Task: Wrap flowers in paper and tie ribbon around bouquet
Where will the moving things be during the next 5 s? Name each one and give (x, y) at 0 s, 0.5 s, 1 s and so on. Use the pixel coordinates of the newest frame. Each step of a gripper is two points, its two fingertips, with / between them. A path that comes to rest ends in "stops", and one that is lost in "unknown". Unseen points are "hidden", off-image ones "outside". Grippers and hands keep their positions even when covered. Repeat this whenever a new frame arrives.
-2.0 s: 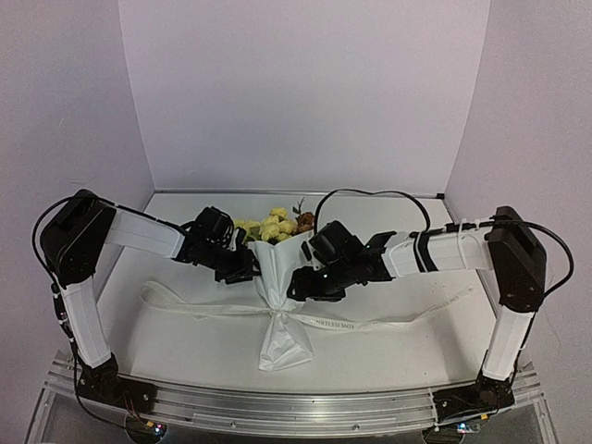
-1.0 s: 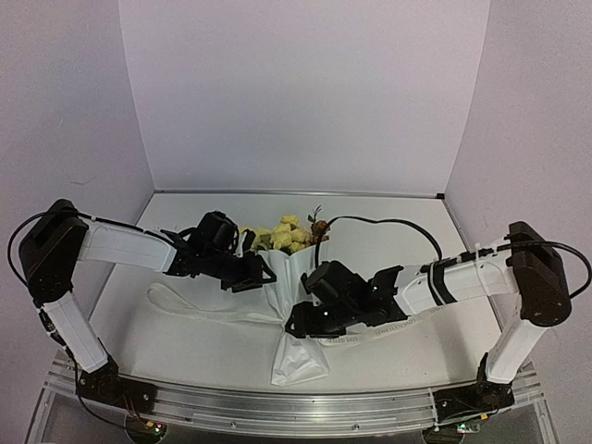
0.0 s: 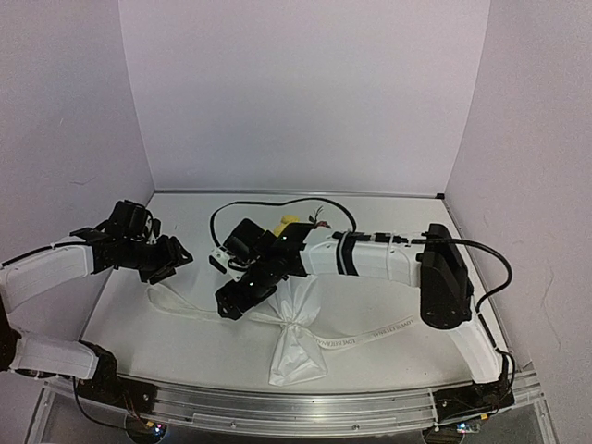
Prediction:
cream printed ribbon: (292, 324) (292, 324) (292, 324) (293, 323) (298, 321) (303, 322) stops
left gripper: (193, 258)/(191, 262) (196, 262)/(195, 266) (200, 265)/(198, 269) (204, 265)/(202, 268) (239, 267)/(238, 271) (275, 276)/(274, 279) (279, 280)/(278, 284) (274, 284)/(272, 288) (274, 277)/(272, 280) (278, 284)/(277, 288) (285, 289)/(283, 294)
right gripper: (218, 312)/(232, 319) (221, 317)/(234, 323) (227, 322)/(235, 325) (245, 322)/(249, 324) (270, 292)/(273, 296) (288, 287)/(291, 292) (288, 284)/(290, 290) (286, 282)/(289, 288) (280, 282)/(283, 288) (285, 282)/(288, 288) (290, 284)/(293, 289)

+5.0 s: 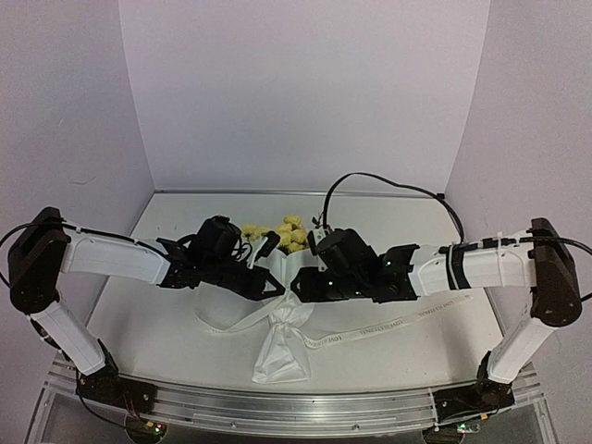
cream printed ribbon: (307, 323) (308, 323) (309, 322) (310, 320) (311, 319) (313, 319) (313, 319) (313, 319) (313, 319) (312, 318) (299, 304)
left gripper: (286, 290)/(284, 294) (290, 289)/(289, 293) (290, 292)/(288, 297) (295, 296)/(293, 300) (300, 306)/(297, 310) (298, 302)/(295, 307) (296, 301)/(294, 305) (296, 301)/(294, 305) (296, 301)/(294, 305) (294, 302)/(292, 307) (296, 307)/(294, 312)
right gripper: (290, 284)/(293, 290) (298, 286)/(301, 290) (302, 286)/(303, 291) (302, 279)/(304, 285) (303, 276)/(305, 282) (315, 280)/(320, 289) (374, 307)/(390, 314) (403, 314)/(409, 325) (400, 317)/(406, 326) (396, 314)/(400, 318) (346, 248)/(349, 251)

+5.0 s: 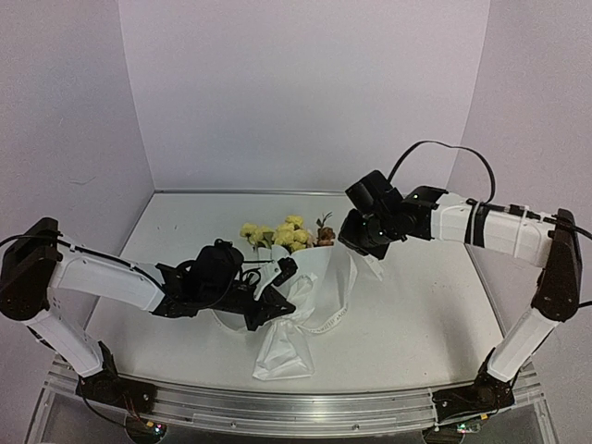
cream printed ribbon: (300, 304) (288, 301) (286, 304) (284, 308) (283, 309) (282, 310) (280, 311) (276, 311) stops
left gripper: (296, 307)/(294, 312) (298, 312)/(296, 315) (297, 310)/(296, 314) (297, 309)/(295, 313) (297, 310)/(295, 314) (293, 307)/(295, 313) (283, 294)/(293, 309) (275, 288)/(282, 301) (266, 283)/(269, 291) (258, 277)/(256, 282) (290, 295)/(288, 300)
right gripper: (350, 248)/(353, 251) (290, 246)/(293, 250) (279, 251)/(294, 258) (268, 255)/(295, 267) (284, 269)/(308, 281) (301, 281)/(316, 292) (306, 287)/(309, 292) (306, 287)/(307, 292) (305, 287)/(307, 291) (304, 286)/(306, 291) (293, 275)/(296, 280)

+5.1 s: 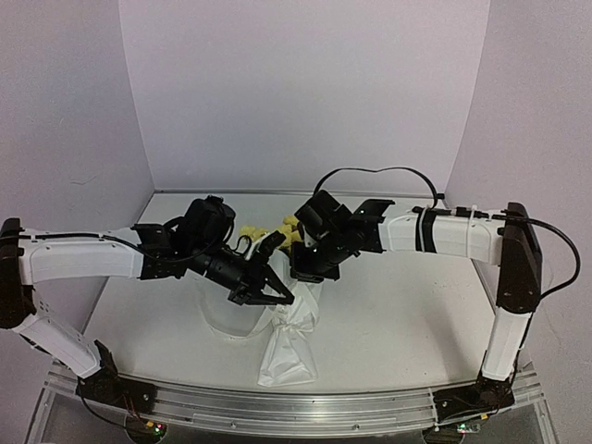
cream printed ribbon: (272, 310) (278, 319) (286, 326) (285, 327) (282, 328) stops
left gripper: (294, 298)/(292, 302) (327, 307)/(325, 311) (346, 319)/(345, 324) (334, 312)/(333, 317) (317, 302)/(316, 307) (301, 292)/(300, 297) (293, 288)/(292, 292) (289, 286)/(288, 291) stops
right gripper: (291, 274)/(294, 278) (286, 269)/(289, 274) (289, 269)/(292, 274) (289, 272)/(292, 277) (288, 276)/(292, 280) (288, 279)/(291, 284) (286, 280)/(290, 285) (284, 280)/(288, 285) (285, 281)/(288, 286) (285, 283)/(288, 288) (288, 300)/(294, 307)

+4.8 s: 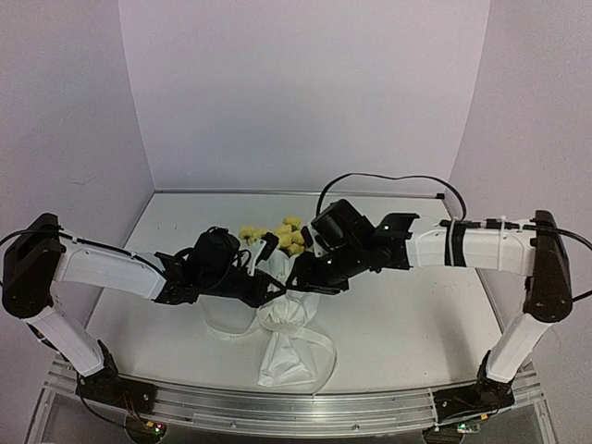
cream printed ribbon: (278, 328) (278, 328) (278, 328) (279, 328) (280, 328) (284, 329) (292, 331) (299, 332) stops
left gripper: (287, 289)/(286, 292) (285, 286)/(284, 290) (283, 284)/(282, 287) (282, 282)/(280, 286) (281, 282)/(280, 286) (280, 285)/(279, 289) (280, 294)/(279, 299) (279, 303)/(278, 308) (279, 307)/(278, 311) stops
right gripper: (286, 284)/(289, 289) (290, 318)/(300, 328) (292, 334)/(305, 346) (294, 337)/(306, 348) (300, 334)/(309, 346) (311, 335)/(318, 347) (332, 342)/(338, 352) (348, 348)/(353, 356) (333, 344)/(341, 357) (319, 340)/(329, 358) (312, 335)/(322, 354)

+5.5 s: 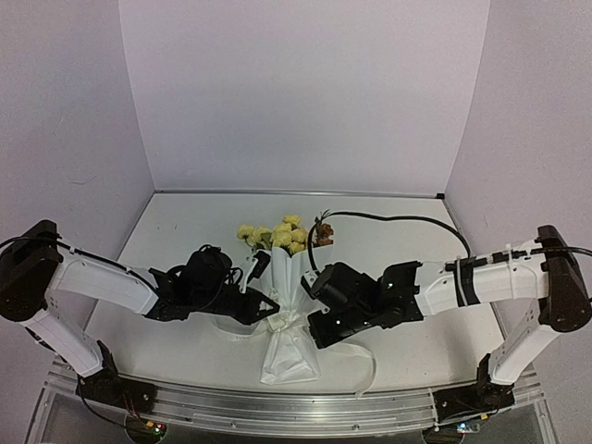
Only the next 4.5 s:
left gripper: (280, 307)/(278, 311) (281, 307)/(279, 310) (283, 307)/(281, 310) (285, 310)/(286, 318) (287, 316)/(292, 329) (289, 321)/(299, 341) (288, 319)/(296, 334) (286, 313)/(289, 320) (284, 312)/(285, 317) (288, 309)/(287, 314)
right gripper: (310, 329)/(318, 348) (295, 329)/(301, 337) (289, 326)/(293, 330) (288, 325)/(292, 329) (289, 324)/(293, 328) (290, 323)/(294, 327) stops

